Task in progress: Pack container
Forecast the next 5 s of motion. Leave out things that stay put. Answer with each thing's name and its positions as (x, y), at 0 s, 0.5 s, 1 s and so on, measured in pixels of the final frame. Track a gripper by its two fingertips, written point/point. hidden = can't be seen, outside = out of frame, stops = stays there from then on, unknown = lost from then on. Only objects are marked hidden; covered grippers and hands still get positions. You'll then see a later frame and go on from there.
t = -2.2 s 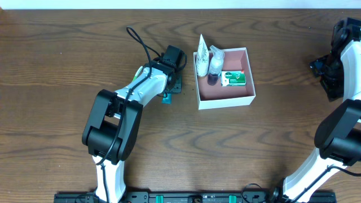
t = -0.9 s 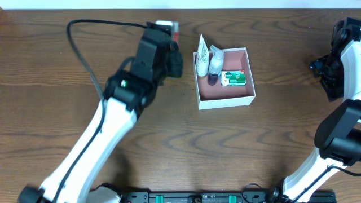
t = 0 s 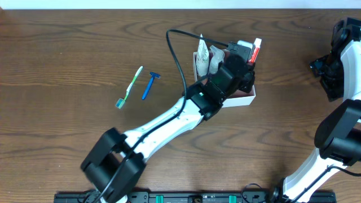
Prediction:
red and teal toothpaste tube: (250, 60) hidden hidden (232, 83) stops
robot's left gripper: (248, 62)/(253, 64) (238, 66)/(244, 67) (234, 63)/(247, 66) (229, 55)/(254, 63) (137, 69)/(171, 75) (121, 76)/(149, 78) (129, 81)/(154, 86) (135, 84)/(160, 89) (137, 86)/(160, 91) stops

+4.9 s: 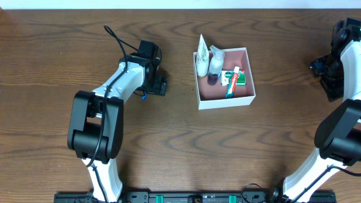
blue razor: (150, 85) (150, 85) (150, 85) (150, 85) (150, 85) (151, 86) (152, 87) (156, 66) (181, 58) (215, 63) (238, 69)
robot's left gripper: (139, 86)/(161, 90) (140, 86)/(161, 90) (141, 87)/(162, 90) (141, 88)/(163, 92) (145, 86)/(160, 89) (148, 86)/(157, 87) (152, 86)/(153, 86) (152, 67)/(153, 68) (206, 46)/(207, 47) (248, 59)/(250, 60) (239, 65)/(241, 66)

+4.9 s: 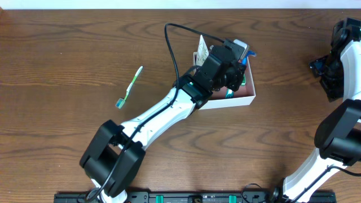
blue razor: (241, 67) (229, 75) (221, 81) stops
robot's left gripper: (243, 66)/(244, 66) (233, 64)/(237, 66) (228, 61)/(243, 68) (171, 55)/(202, 67) (116, 63)/(145, 68) (115, 79)/(142, 83) (121, 82)/(146, 86) (117, 83)/(142, 86) stops

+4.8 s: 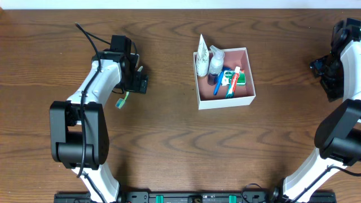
green and white toothbrush: (129, 87) (129, 87) (129, 87) (129, 87) (129, 87) (129, 87) (131, 88) (134, 88) (141, 73) (186, 61) (208, 71)
robot's left gripper: (118, 84)/(143, 88) (119, 84)/(143, 88) (120, 87)/(144, 92) (121, 87)/(144, 92) (123, 88)/(143, 93) (123, 90)/(143, 94) (130, 90)/(137, 92) (133, 90)/(134, 90) (140, 77)/(141, 77) (185, 59)/(186, 60) (224, 69)/(225, 69)

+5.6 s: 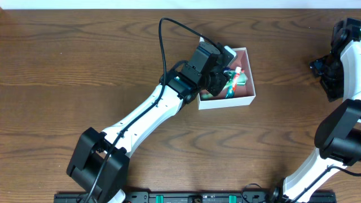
green and white toothbrush: (224, 88) (215, 93) stops
robot's left gripper: (219, 69)/(229, 77) (211, 64)/(233, 82) (142, 78)/(174, 92) (123, 96)/(157, 109) (123, 96)/(157, 109) (106, 96)/(143, 105) (67, 126)/(108, 127) (81, 117)/(116, 116) (92, 110)/(124, 110) (93, 112)/(124, 113) (94, 114)/(124, 114)

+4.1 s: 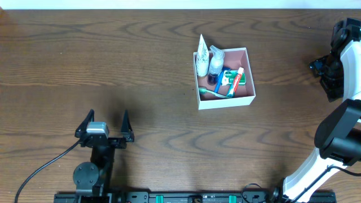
robot's right gripper: (318, 77)/(331, 100) (318, 77)/(331, 100) (318, 77)/(331, 100) (318, 77)/(331, 100) (318, 77)/(331, 100) (318, 77)/(331, 100) (322, 55)/(337, 85) (316, 61)/(335, 94) (315, 91)/(329, 118) (276, 99)/(306, 104) (267, 109)/(297, 110)

